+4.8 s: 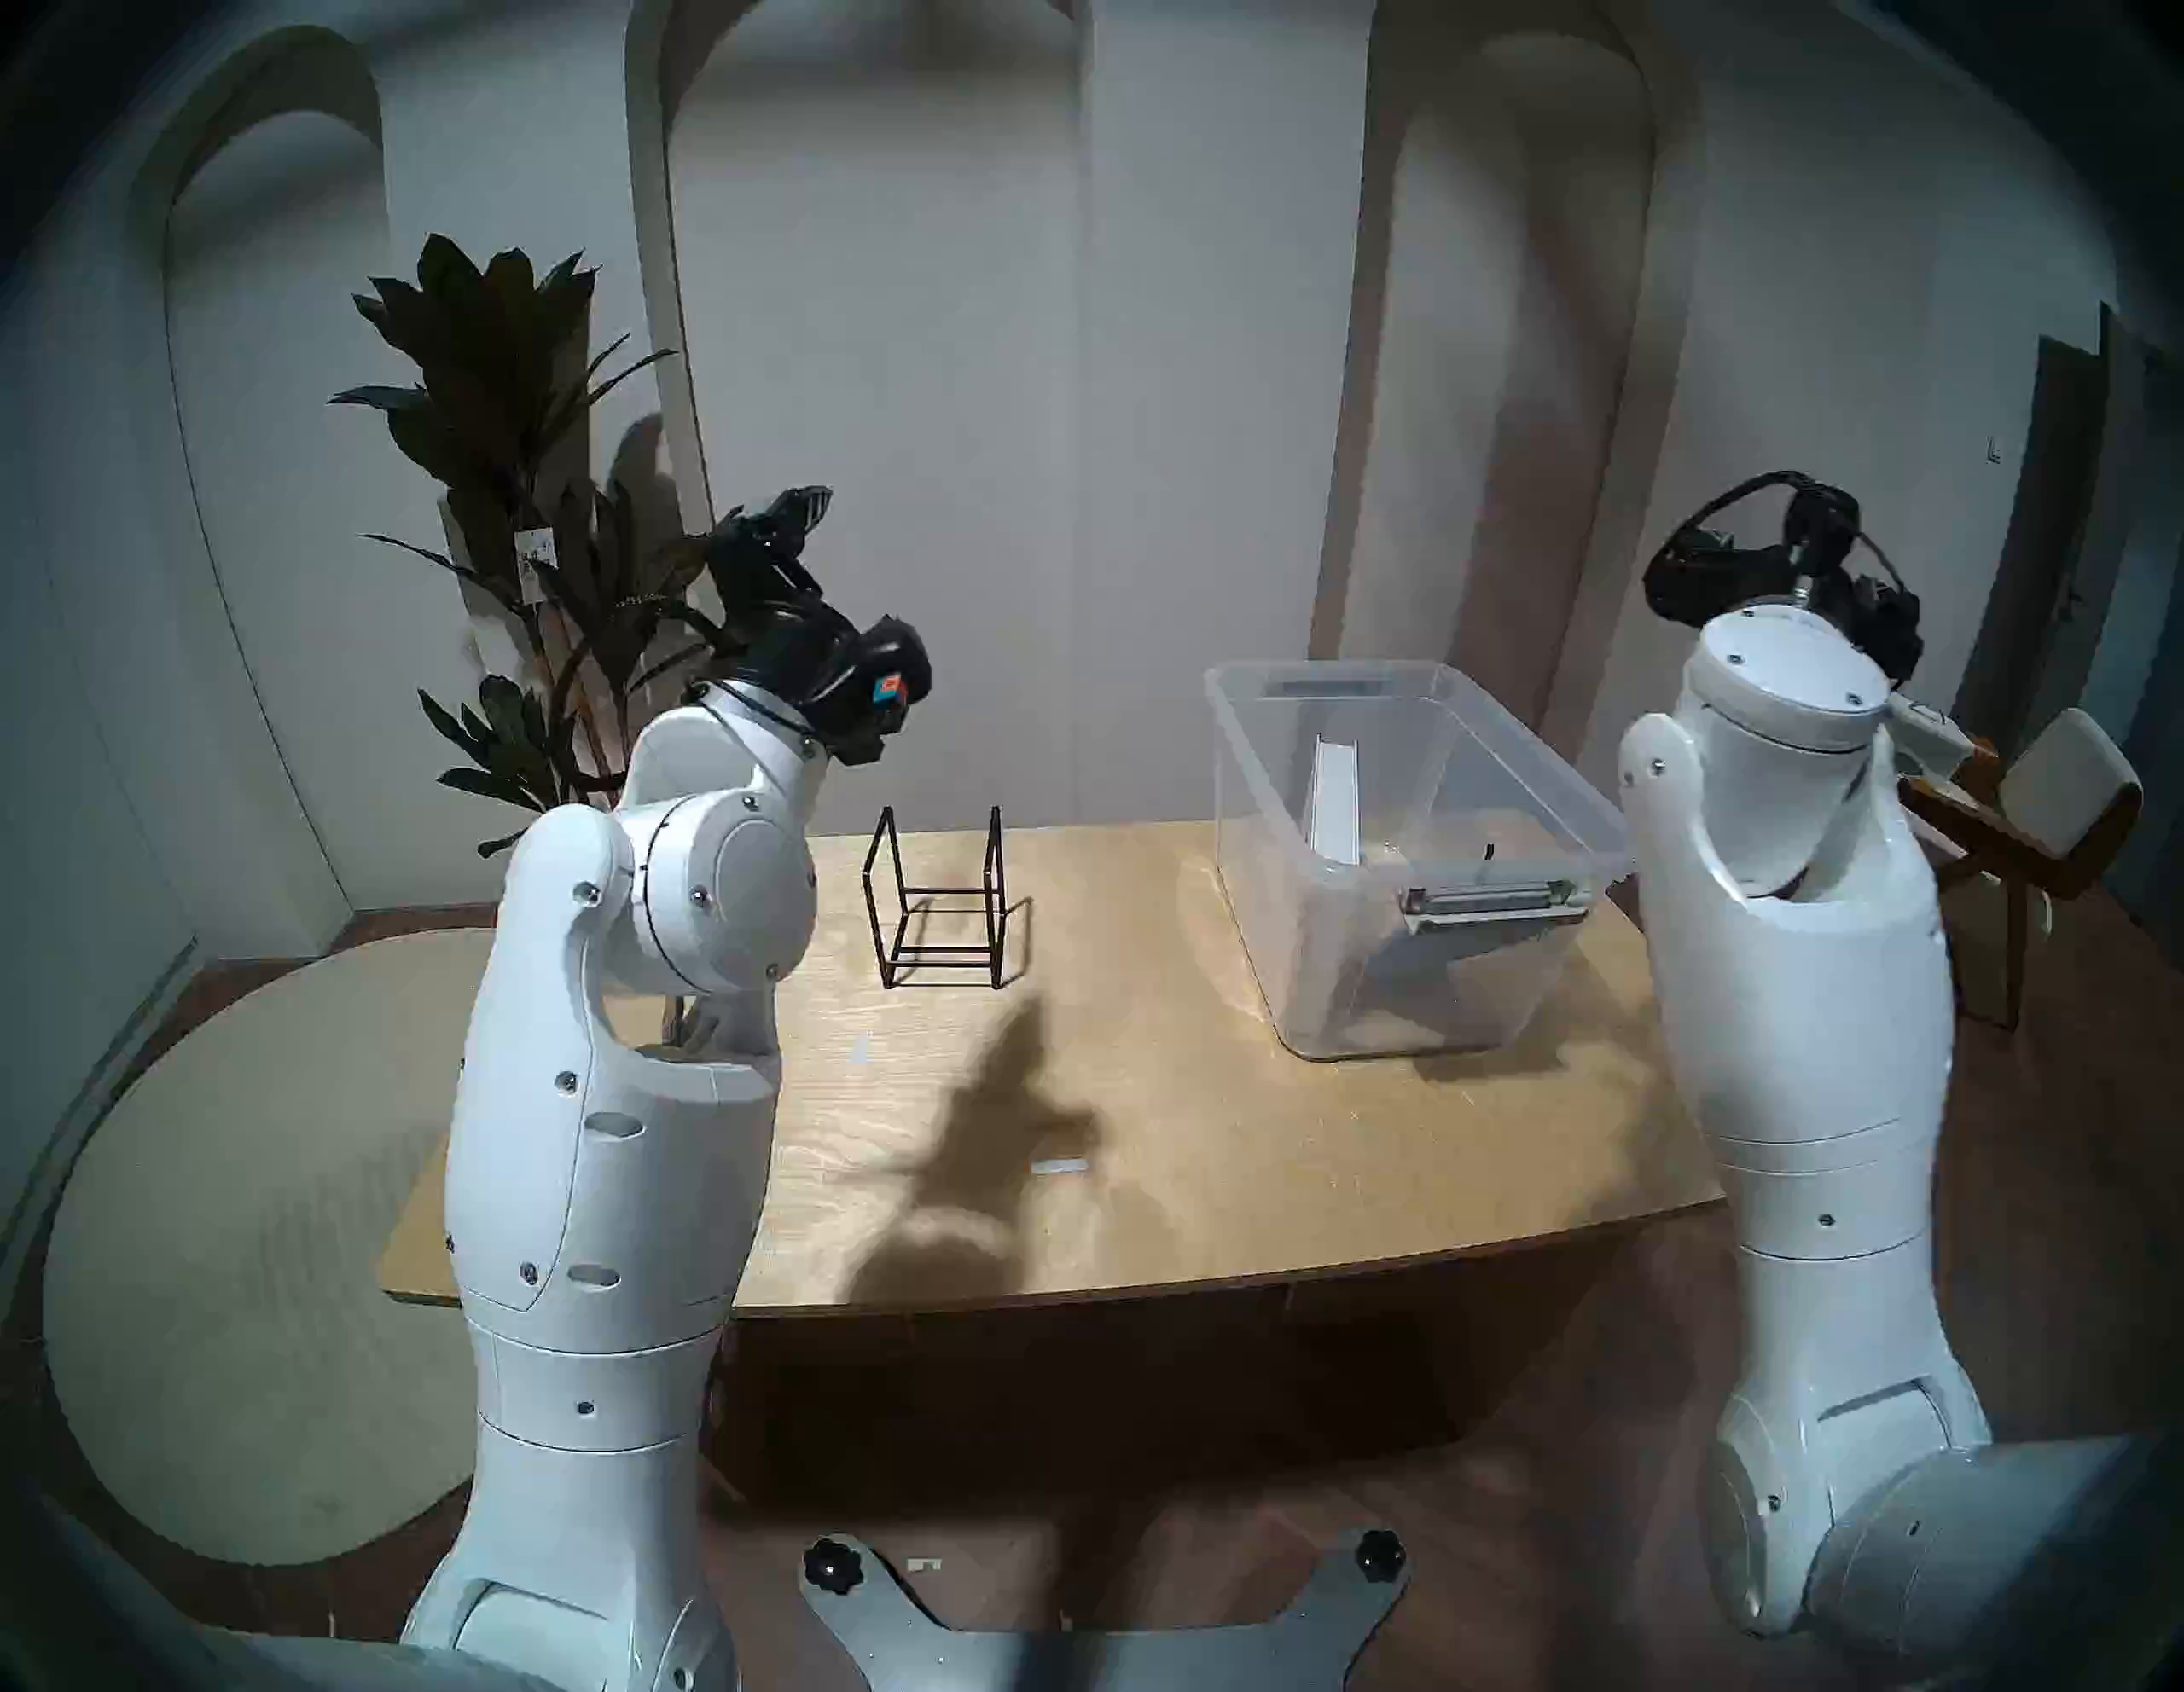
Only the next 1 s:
robot's left gripper: (816, 501)/(876, 614) (863, 490)/(917, 605) (858, 485)/(912, 600)
robot's right gripper: (1841, 568)/(1719, 532) (1828, 628)/(1713, 608) (1745, 644)/(1636, 642)

